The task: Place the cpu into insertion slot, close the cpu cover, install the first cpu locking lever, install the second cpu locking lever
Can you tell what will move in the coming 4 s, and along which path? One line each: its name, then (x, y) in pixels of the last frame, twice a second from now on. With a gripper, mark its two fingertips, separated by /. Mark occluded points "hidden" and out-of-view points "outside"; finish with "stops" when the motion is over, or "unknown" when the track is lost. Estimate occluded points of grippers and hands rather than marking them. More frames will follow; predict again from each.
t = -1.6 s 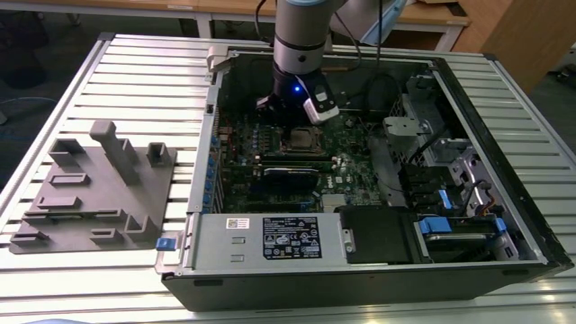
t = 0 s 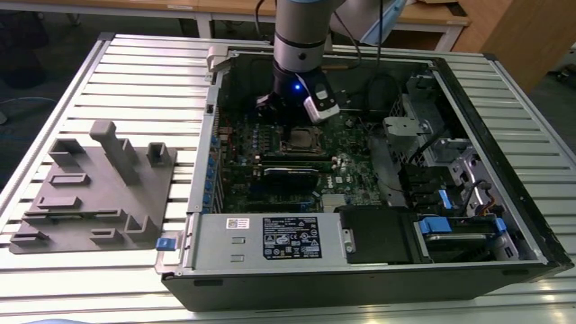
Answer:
gripper: (287, 136)/(286, 136) (287, 134)/(287, 134) (287, 130)/(287, 130) (287, 129)/(287, 129) (288, 129)/(288, 129) (294, 130)/(294, 130) (300, 130)/(300, 130) stops

